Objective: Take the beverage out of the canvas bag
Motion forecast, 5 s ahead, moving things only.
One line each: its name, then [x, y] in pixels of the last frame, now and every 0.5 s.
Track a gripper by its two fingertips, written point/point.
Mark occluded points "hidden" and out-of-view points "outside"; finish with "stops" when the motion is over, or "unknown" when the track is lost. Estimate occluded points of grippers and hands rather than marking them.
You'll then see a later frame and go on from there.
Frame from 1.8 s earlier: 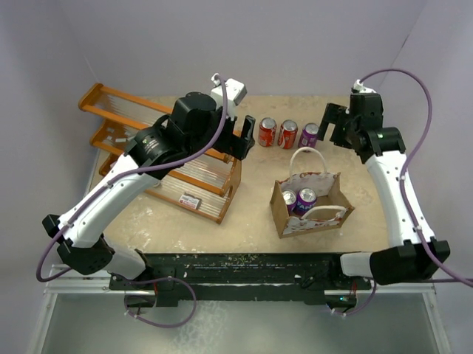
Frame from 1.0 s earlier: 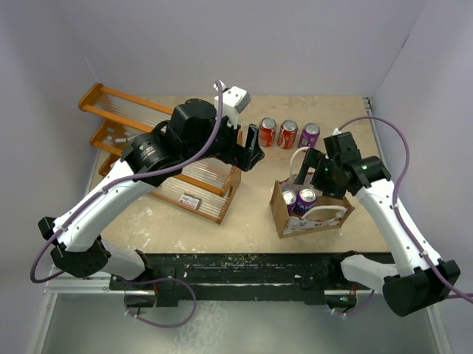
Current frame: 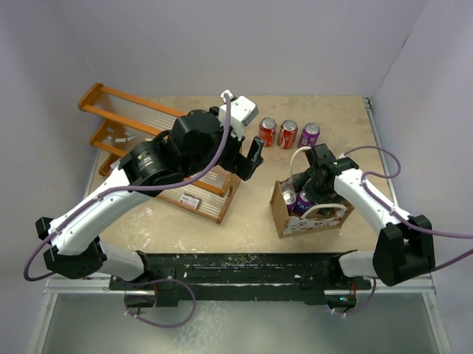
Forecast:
purple Fanta can: [304, 202] [303, 203] [306, 200] [311, 201] [318, 194] [324, 175] [339, 172] hidden [338, 149] [335, 144] [332, 141]
robot's left gripper: [236, 139]/[262, 159] [238, 140]/[263, 161] [240, 142]/[265, 164] [243, 145]/[268, 167] [244, 146]/[269, 169] [244, 146]/[268, 169] [243, 145]/[267, 167] [246, 136]/[271, 159] [238, 124]/[264, 144] [227, 112]/[255, 131] [225, 110]/[253, 129]
robot's right gripper: [299, 192]/[318, 211] [299, 194]/[312, 208] [301, 190]/[313, 206] [308, 191]/[320, 208] [316, 185]/[328, 202] [322, 165]/[335, 181] [335, 159]/[351, 175] [343, 143]/[360, 157] [337, 142]/[351, 155] [334, 139]/[345, 153] [329, 130]/[339, 144]

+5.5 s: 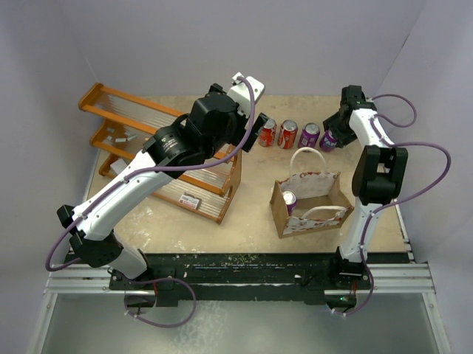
robot's left gripper: [226, 109]/[254, 128] [226, 111]/[254, 130] [229, 112]/[257, 132] [235, 121]/[261, 140] [242, 130]/[268, 148] [219, 143]/[247, 157] [212, 154]/[240, 168] [212, 146]/[239, 161] stops
robot's right gripper: [327, 132]/[337, 145] [326, 131]/[337, 145] [328, 126]/[344, 144] [336, 139]/[358, 154] [331, 129]/[353, 143] [321, 139]/[340, 155] [292, 172]/[310, 191] [284, 186]/[301, 207] [280, 190]/[298, 209] [278, 192]/[294, 211] [280, 196]/[293, 213]

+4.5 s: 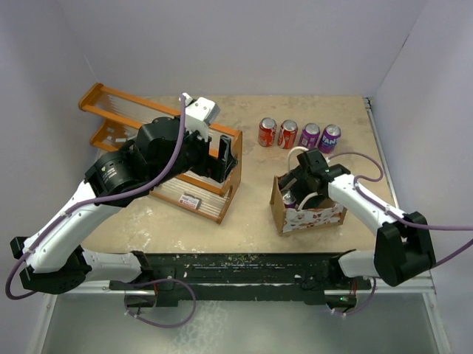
purple soda can: [289, 203] [292, 204] [294, 204] [297, 199] [301, 187] [307, 181] [322, 166] [332, 154] [335, 149] [349, 150] [353, 151]
robot's left gripper: [209, 146]/[237, 161] [210, 147]/[237, 162] [212, 149]/[239, 165] [214, 151]/[241, 167] [214, 152]/[241, 167] [215, 152]/[241, 167] [219, 153]/[244, 169] [221, 151]/[248, 165] [222, 137]/[251, 150] [232, 123]/[260, 139] [227, 114]/[255, 132]
robot's right gripper: [278, 192]/[294, 211] [280, 196]/[293, 213] [286, 196]/[297, 212] [294, 188]/[305, 206] [299, 175]/[310, 193] [305, 172]/[316, 190] [323, 156]/[334, 174] [333, 145]/[347, 161] [338, 134]/[352, 150] [356, 137]/[365, 154] [354, 143]/[363, 158]

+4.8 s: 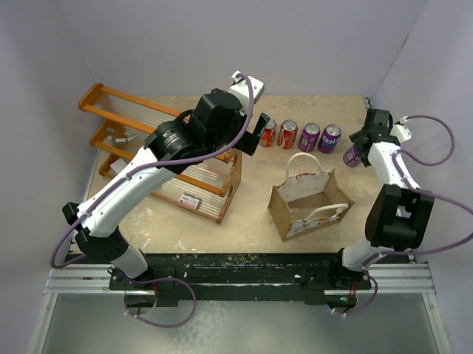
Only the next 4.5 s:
purple soda can: [355, 154] [351, 147] [348, 143] stops
robot's left gripper: [229, 119]/[258, 135] [222, 111]/[250, 130] [221, 105]/[249, 124] [221, 106]/[249, 126] [224, 107]/[252, 127] [237, 114]/[264, 132] [244, 121]/[271, 135] [189, 108]/[222, 115] [114, 125]/[145, 127] [127, 129]/[159, 131]
robot's right gripper: [357, 143]/[366, 159] [352, 136]/[361, 150] [348, 131]/[358, 145] [347, 131]/[357, 145] [347, 127]/[363, 142] [352, 132]/[374, 145] [305, 112]/[332, 116] [312, 117]/[345, 114] [350, 149]/[386, 147] [349, 144]/[384, 143]

